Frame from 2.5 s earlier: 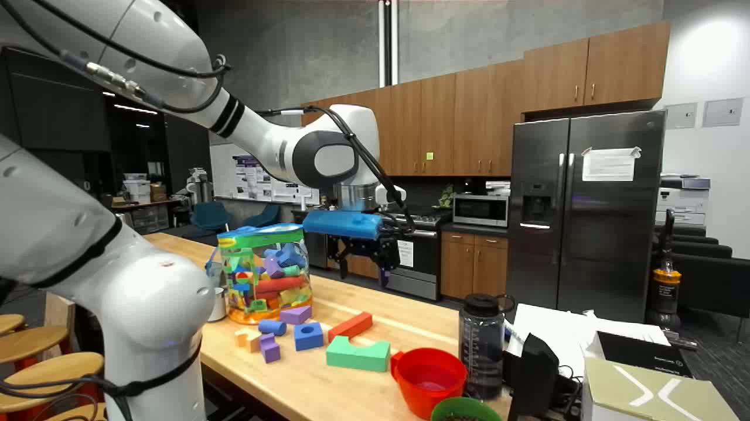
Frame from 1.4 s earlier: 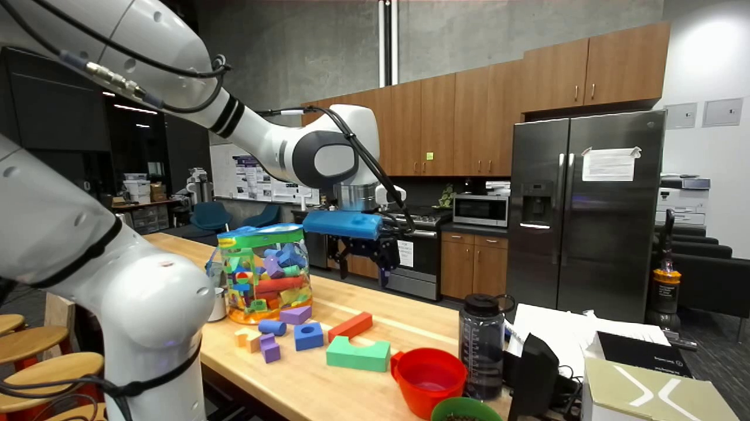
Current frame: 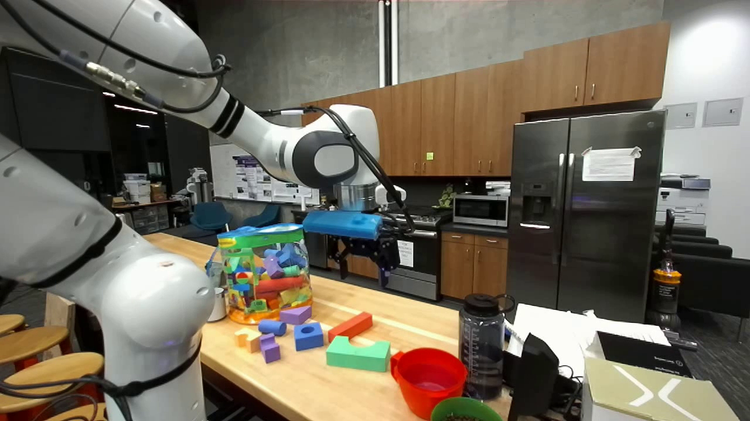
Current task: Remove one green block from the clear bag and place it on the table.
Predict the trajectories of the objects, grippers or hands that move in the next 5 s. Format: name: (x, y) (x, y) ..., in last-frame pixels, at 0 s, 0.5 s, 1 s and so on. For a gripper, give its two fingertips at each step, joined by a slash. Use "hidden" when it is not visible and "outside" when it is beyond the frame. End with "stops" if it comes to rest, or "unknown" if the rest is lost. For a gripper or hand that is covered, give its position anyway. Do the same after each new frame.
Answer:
gripper: (384, 286)/(347, 280) (384, 286)/(347, 280) (385, 276)/(347, 271) (377, 219)/(342, 218) (358, 179)/(326, 179) (326, 171)/(298, 170) (300, 175)/(272, 172) stops

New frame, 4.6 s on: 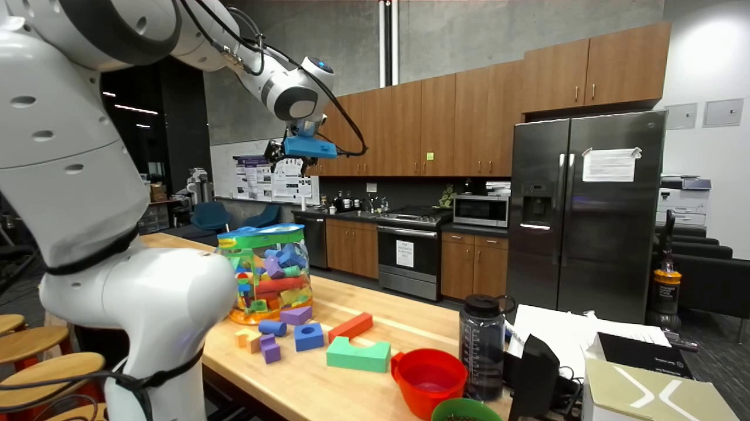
gripper: (300, 175)/(273, 173) (300, 175)/(273, 173) (305, 171)/(278, 169) (307, 158)/(286, 159) (279, 168)/(264, 170) (260, 179)/(249, 178) (260, 191)/(252, 193) (260, 196)/(254, 203) (251, 206)/(245, 213) (259, 206)/(254, 214) (264, 214)/(263, 223)

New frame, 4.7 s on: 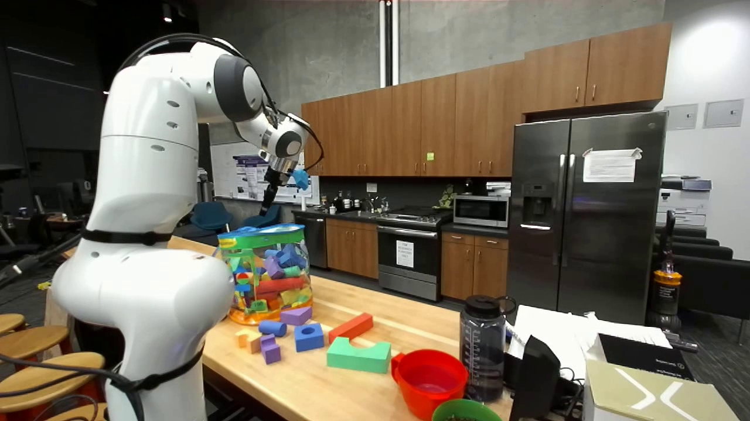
gripper: (264, 207)/(261, 216) (259, 221)/(260, 230) (243, 237)/(246, 246) (229, 238)/(233, 247) (214, 240)/(218, 252) (225, 245)/(229, 257) (240, 251)/(243, 263) (246, 254)/(250, 265) (246, 263)/(248, 274) (246, 266)/(249, 276) (233, 259)/(233, 270)

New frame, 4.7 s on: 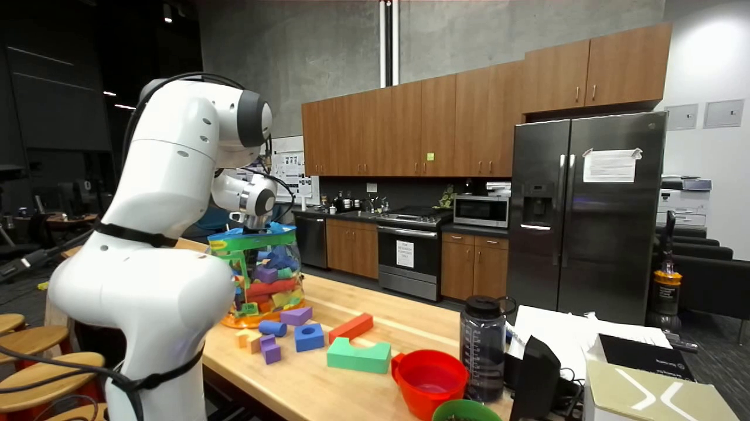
green rectangular block: (233, 262) (232, 262) (232, 263) (231, 263) (239, 256) (247, 249) (257, 241) (274, 226) (294, 214) (315, 210) (319, 229)
gripper: (245, 266)/(247, 276) (229, 255)/(229, 266) (228, 255)/(228, 266) (228, 259)/(228, 266) (233, 257)/(233, 262) (250, 250)/(250, 251) (268, 240)/(268, 241) (286, 222)/(286, 223) (305, 205)/(305, 207) (326, 198)/(326, 199) (333, 218)/(333, 218)

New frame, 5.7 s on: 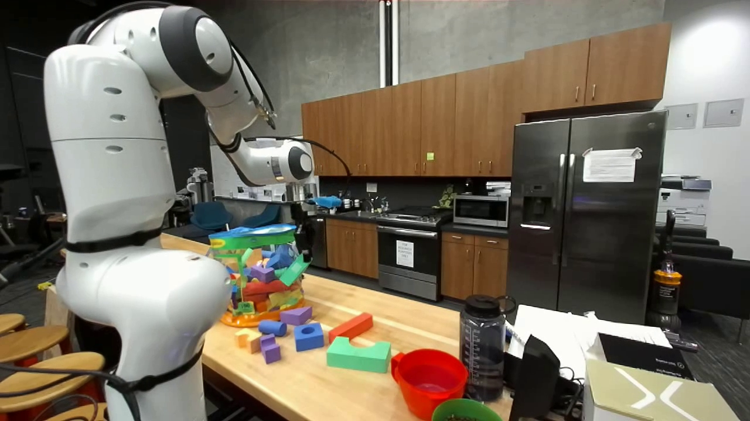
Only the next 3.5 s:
green rectangular block: (294, 270) (294, 290) (301, 297) (297, 298) (294, 302) (302, 305) (311, 312) (314, 316)
gripper: (309, 260)/(308, 261) (307, 280)/(306, 281) (316, 284)/(315, 286) (309, 285)/(308, 287) (307, 288)/(306, 290) (309, 286)/(309, 288) (313, 278)/(311, 286) (314, 265)/(306, 279)

